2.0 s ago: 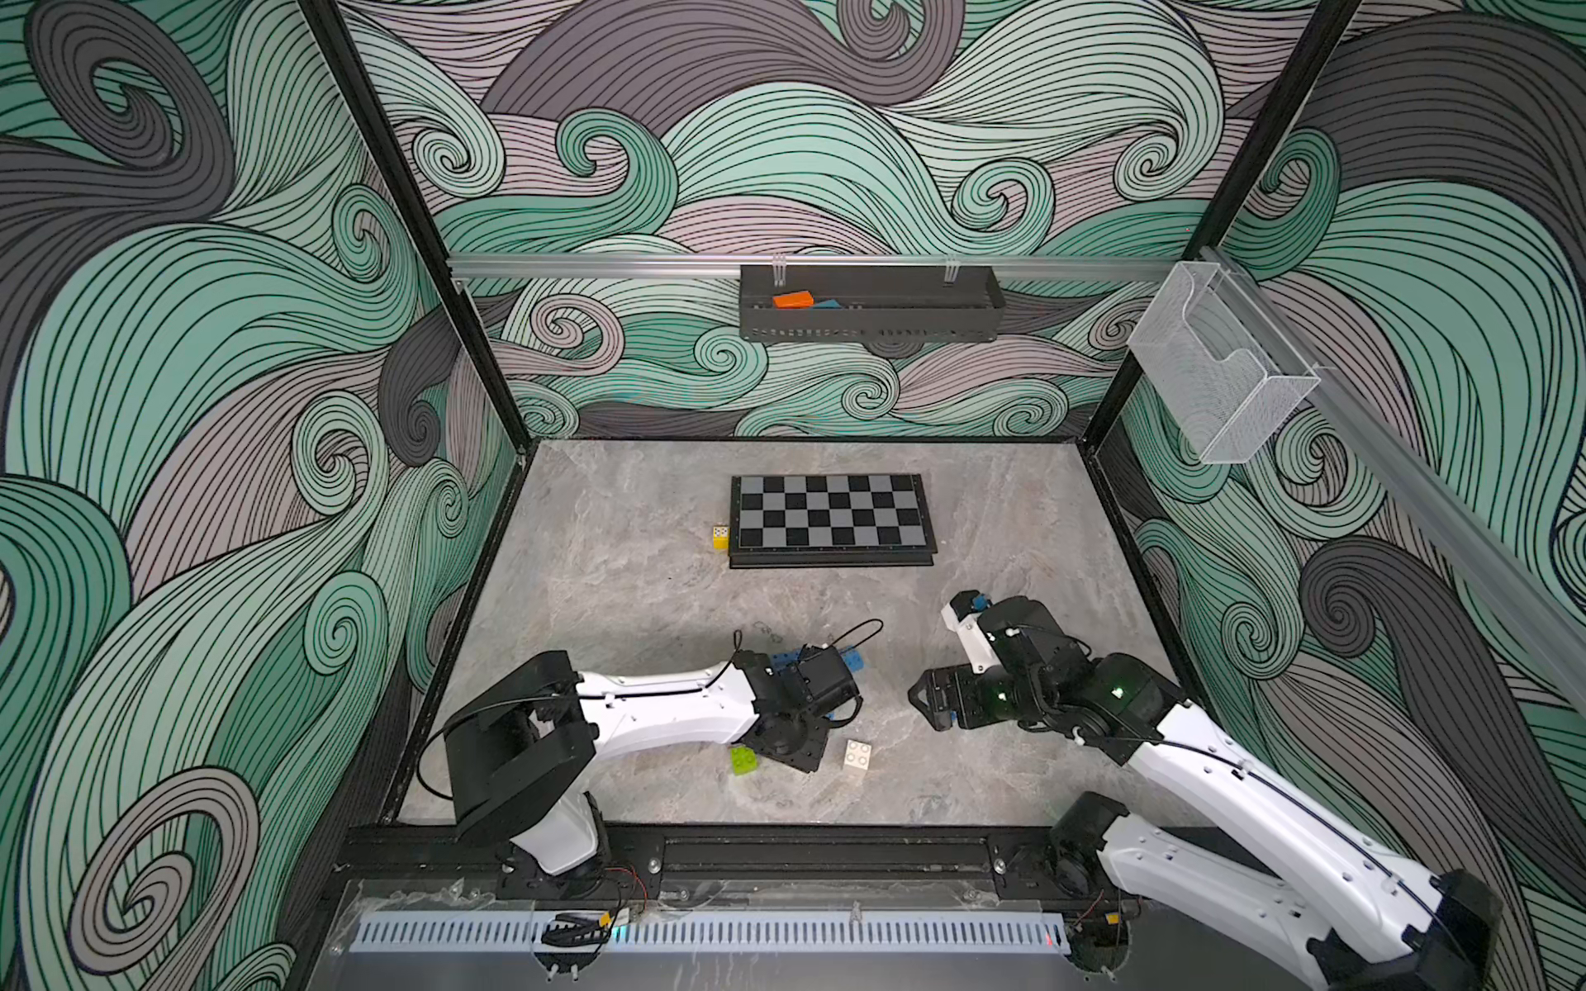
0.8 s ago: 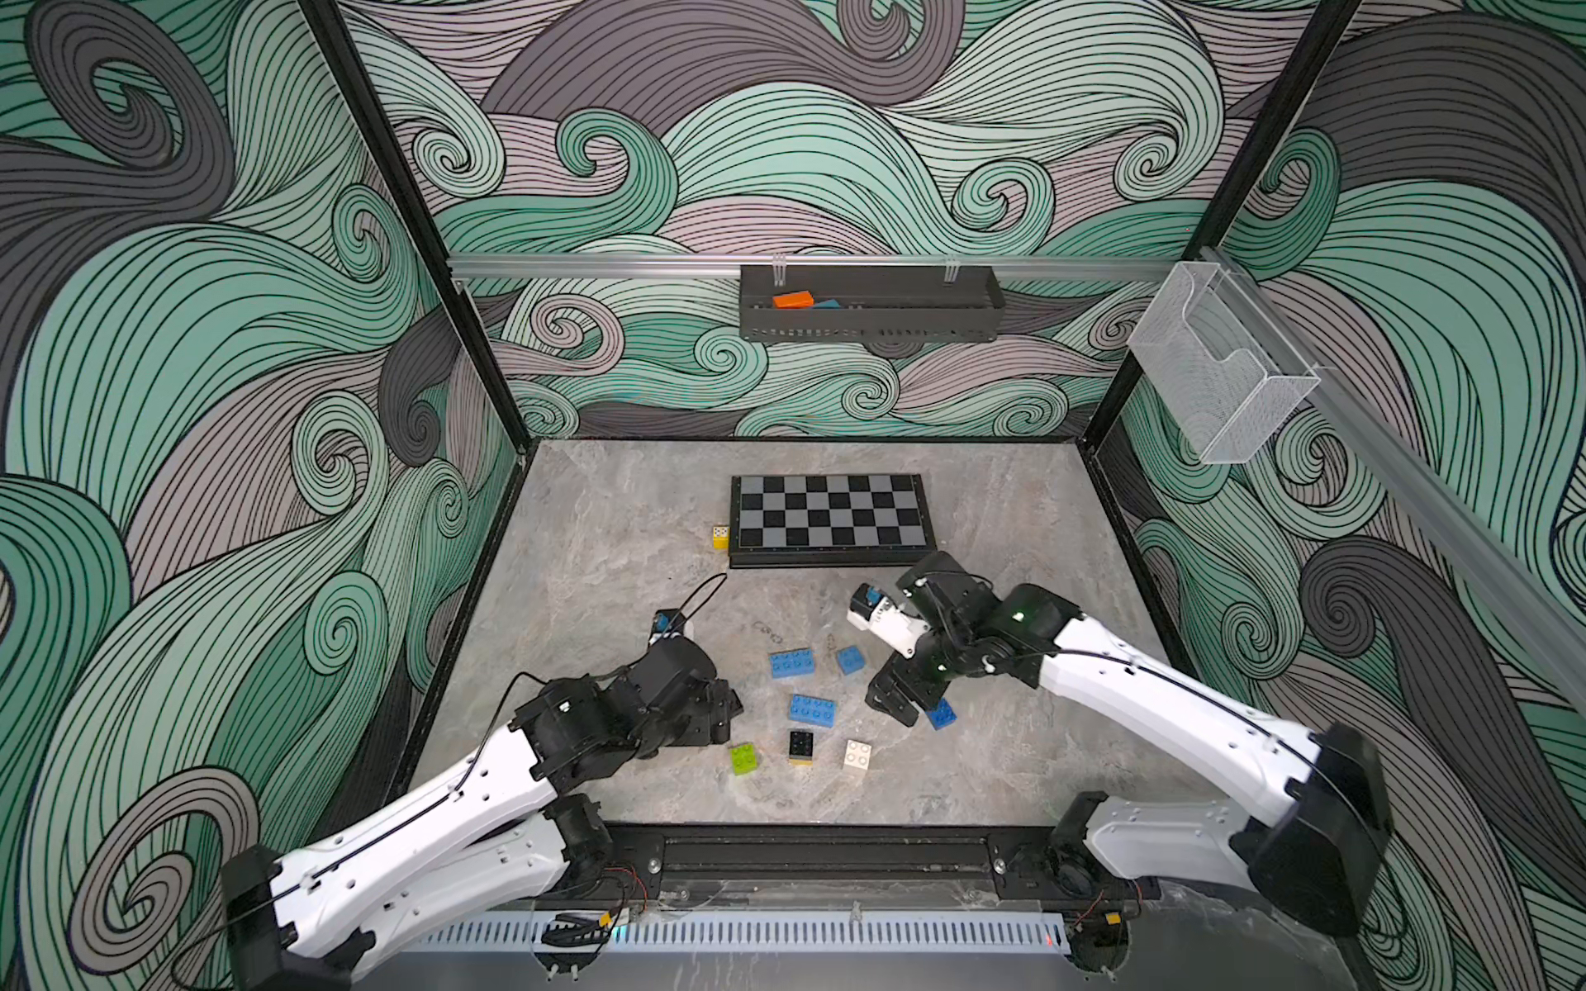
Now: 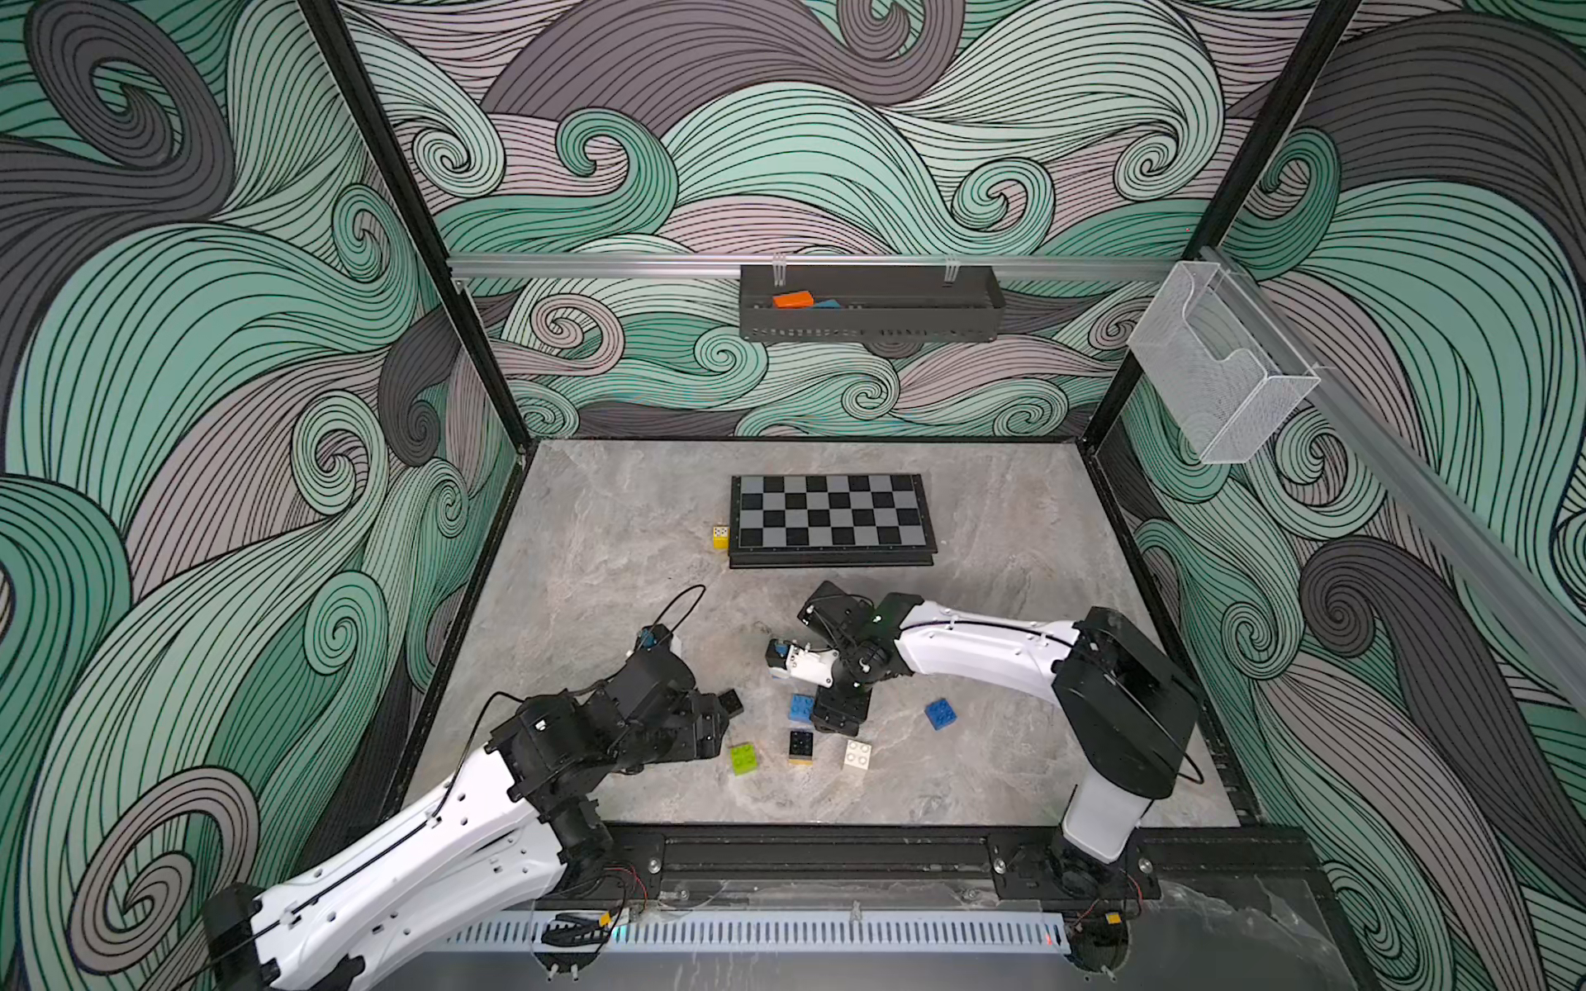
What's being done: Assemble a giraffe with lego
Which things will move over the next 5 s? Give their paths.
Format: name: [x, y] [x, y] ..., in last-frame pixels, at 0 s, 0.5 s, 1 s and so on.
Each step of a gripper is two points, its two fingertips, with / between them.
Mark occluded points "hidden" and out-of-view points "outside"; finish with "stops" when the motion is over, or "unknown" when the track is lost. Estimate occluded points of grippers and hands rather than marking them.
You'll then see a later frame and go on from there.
long blue lego brick: [810, 711] [810, 711] [827, 702] [844, 694] [861, 703] [872, 709] [872, 709] [876, 710] [873, 714] [846, 727] [828, 738]
robot's left gripper: [669, 726]/[726, 720] [666, 726]/[723, 719] [666, 729]/[723, 722] [681, 749]/[736, 744] [727, 729]/[767, 728] [754, 728]/[778, 729] [767, 736]/[791, 737] [784, 734]/[808, 736] [768, 723]/[807, 725] [706, 701]/[770, 700] [683, 725]/[748, 725]
robot's right gripper: [820, 730]/[832, 681] [809, 728]/[816, 698] [816, 715]/[821, 694] [846, 707]/[852, 684] [861, 724]/[869, 701] [872, 725]/[879, 702] [872, 725]/[880, 702] [878, 726]/[886, 702] [880, 731]/[888, 708] [847, 741]/[857, 719] [828, 754]/[838, 732]

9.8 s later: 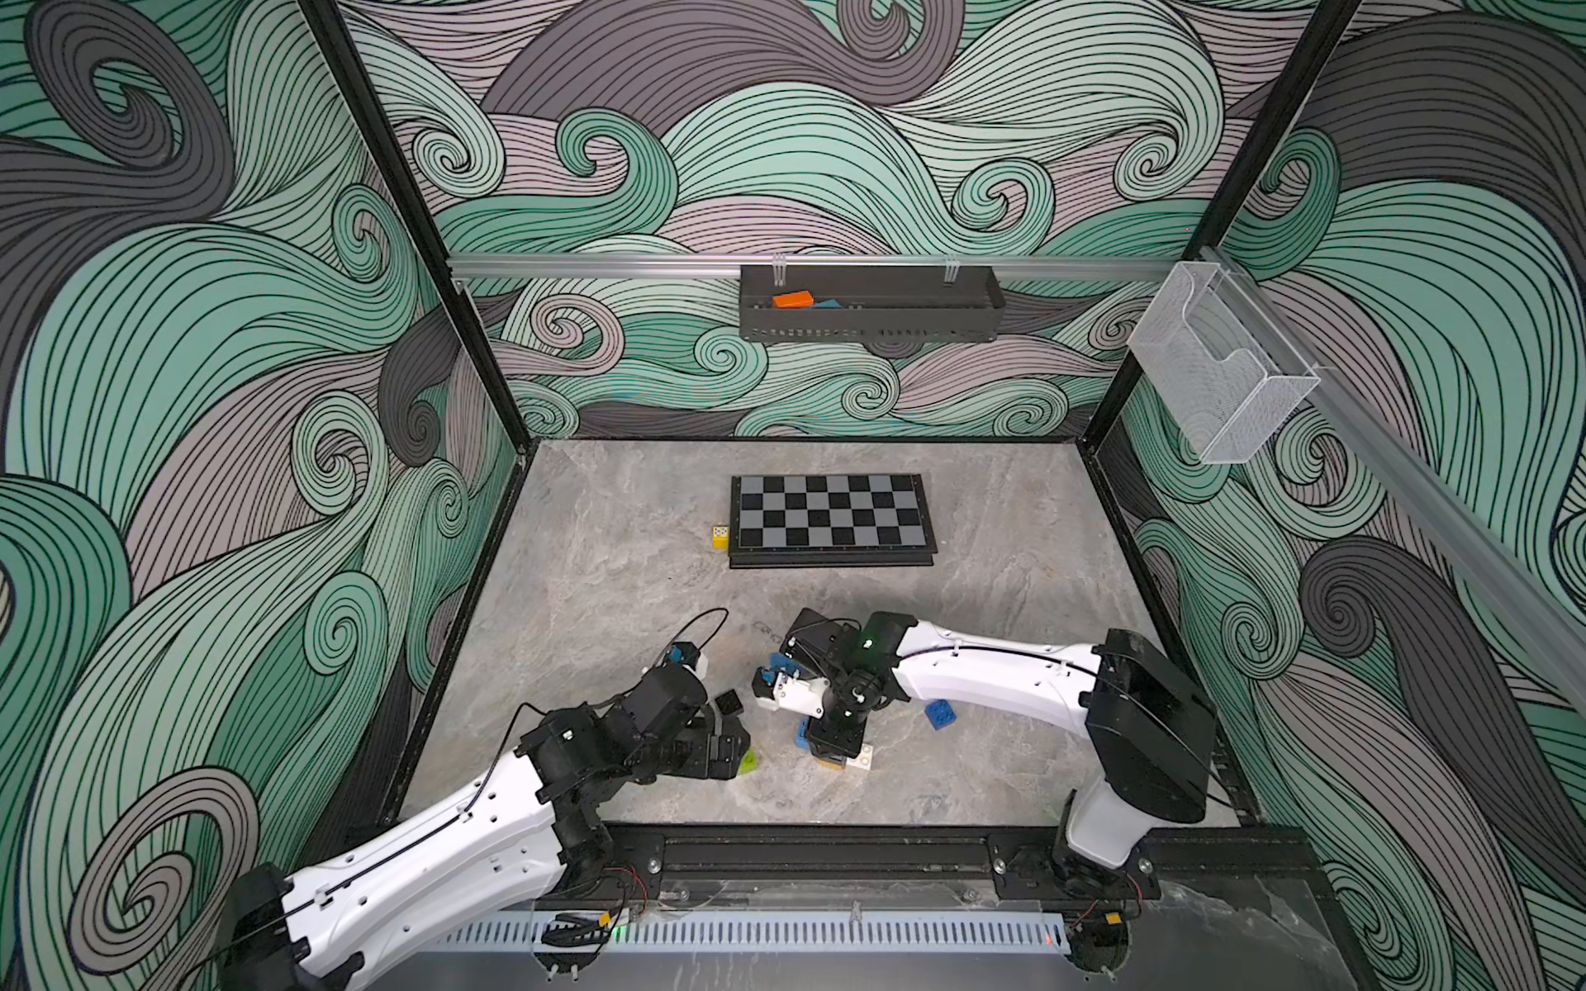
robot's left gripper: [685, 736]/[747, 742] [685, 736]/[747, 741] [685, 736]/[748, 741] [687, 735]/[750, 741] [688, 735]/[750, 741] [688, 735]/[750, 741] [688, 735]/[750, 741] [689, 735]/[752, 742] [695, 743]/[757, 752] [720, 732]/[776, 738] [720, 725]/[776, 729]

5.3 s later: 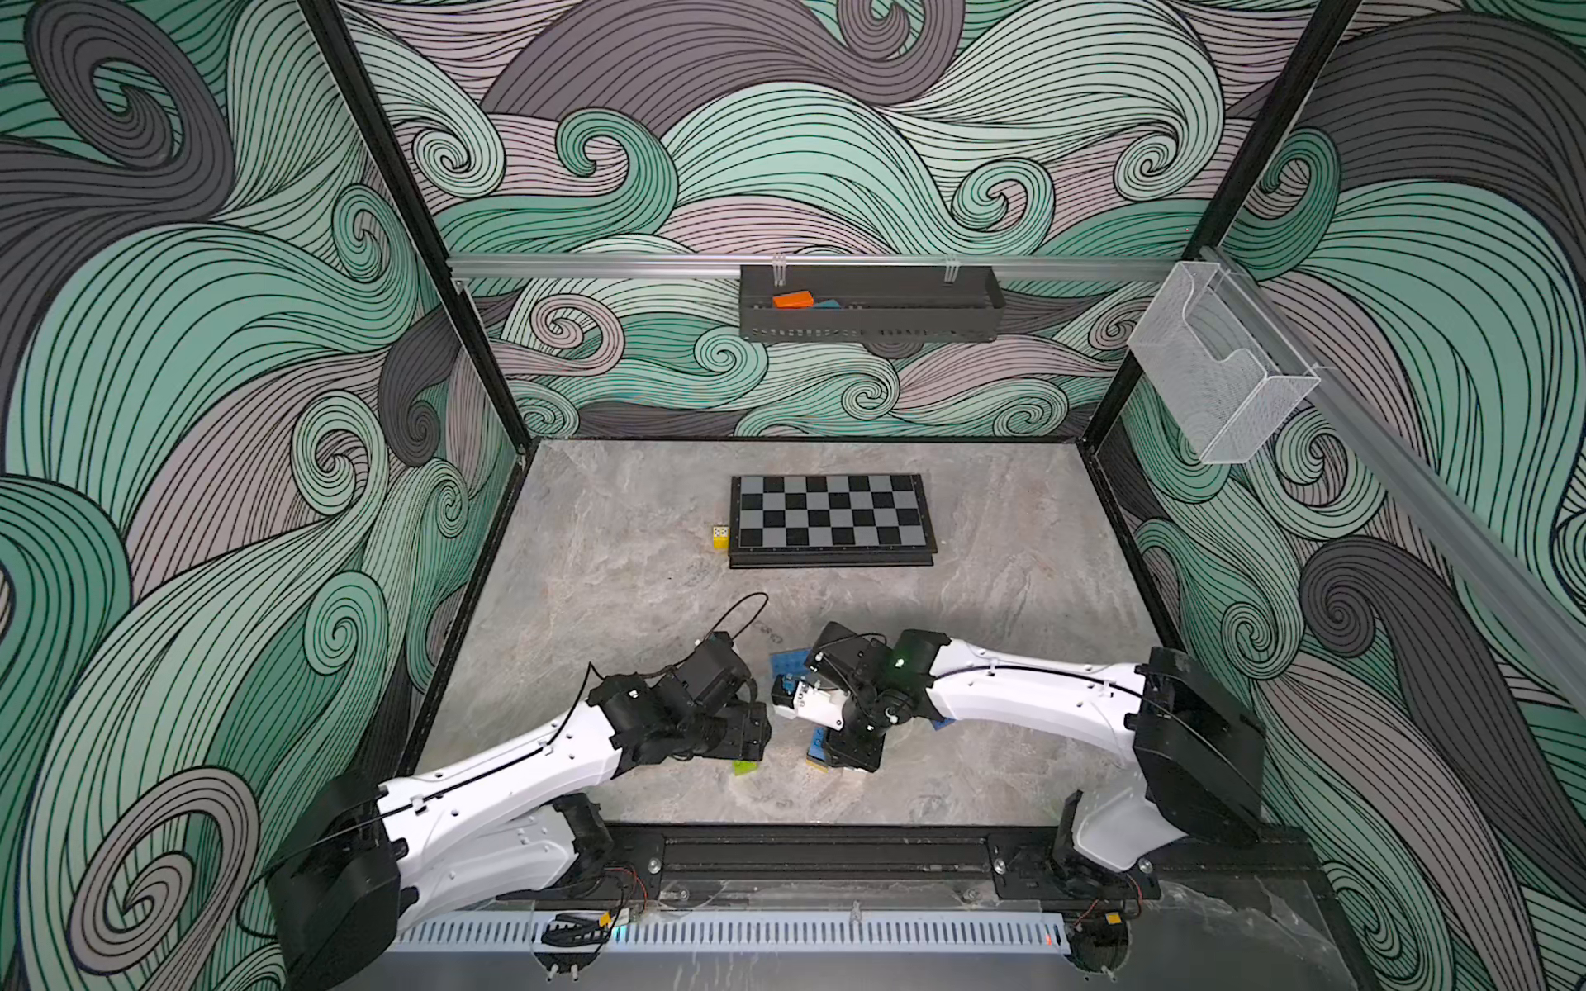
robot's left gripper: [712, 731]/[768, 734] [703, 730]/[759, 732] [692, 729]/[747, 730] [698, 720]/[755, 722] [696, 718]/[752, 721] [695, 718]/[752, 721] [695, 717]/[752, 721] [695, 717]/[752, 722] [693, 721]/[749, 725] [693, 721]/[749, 725] [740, 686]/[788, 694]
robot's right gripper: [831, 763]/[837, 741] [826, 762]/[832, 740] [821, 761]/[829, 739] [819, 760]/[829, 739] [819, 757]/[831, 737] [824, 759]/[837, 739] [824, 761]/[838, 741] [824, 763]/[838, 744] [823, 761]/[838, 740] [833, 772]/[861, 728] [863, 746]/[895, 720]

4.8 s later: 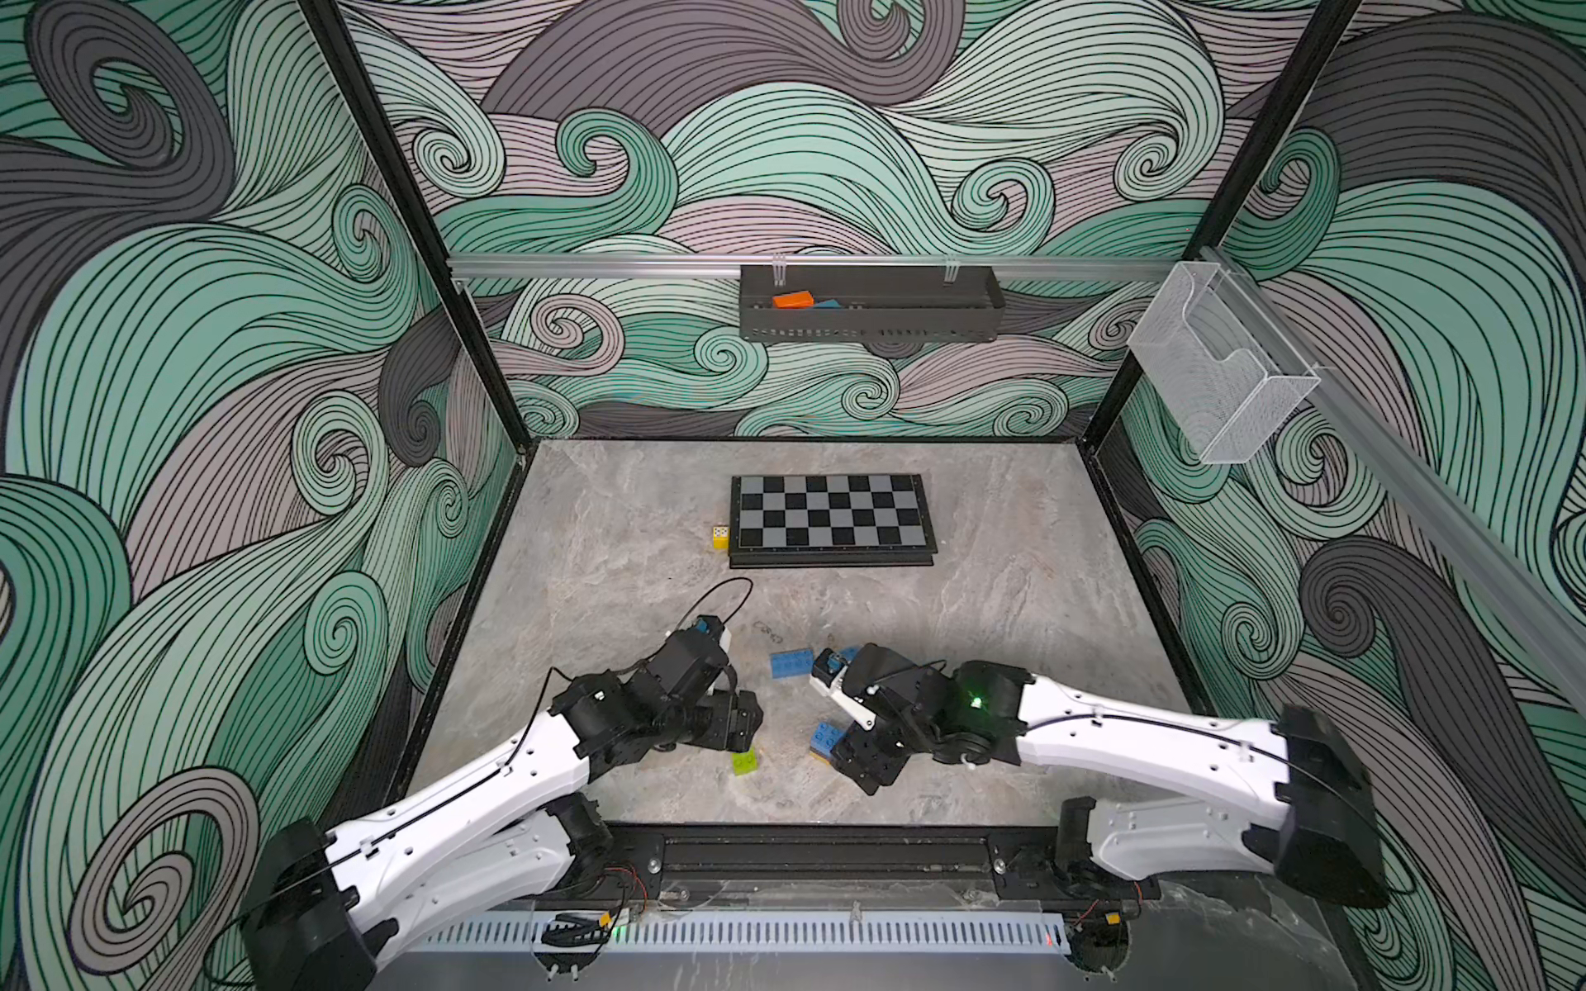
robot's left gripper: [704, 709]/[759, 717] [760, 697]/[806, 706] [764, 708]/[813, 722] [765, 720]/[816, 737] stops
robot's right gripper: [834, 763]/[868, 718] [868, 757]/[894, 742] [857, 752]/[886, 738] [847, 749]/[875, 734] [855, 749]/[884, 734] [856, 746]/[884, 731] [848, 745]/[876, 731] stops

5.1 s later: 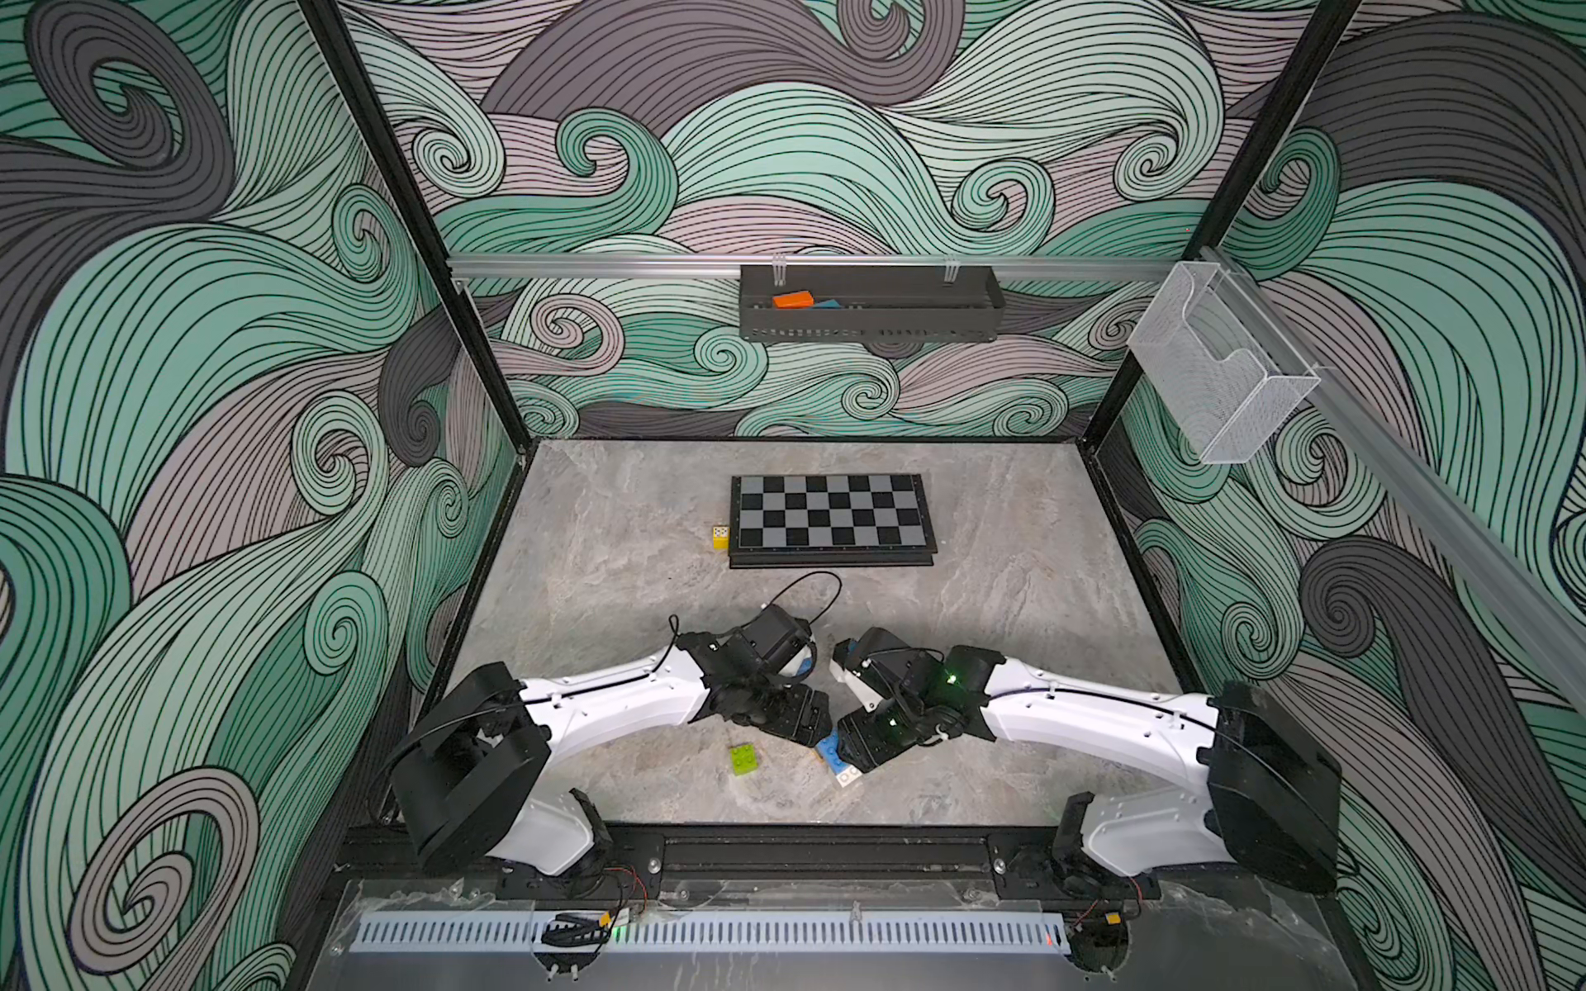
robot's left gripper: [775, 721]/[825, 736] [763, 697]/[815, 713] [710, 702]/[763, 711] [701, 702]/[755, 706] [695, 705]/[749, 706] [691, 714]/[745, 712] [682, 723]/[739, 719] [671, 713]/[736, 707] [676, 706]/[736, 706] [703, 700]/[751, 693] [728, 690]/[774, 680]
robot's right gripper: [841, 755]/[872, 737] [843, 741]/[890, 705] [826, 768]/[863, 720] [833, 772]/[850, 735] [829, 760]/[835, 726] [828, 755]/[829, 721] [825, 737]/[841, 667] [891, 682]/[942, 650] [903, 698]/[960, 678] [908, 701]/[965, 679] [894, 724]/[938, 687]

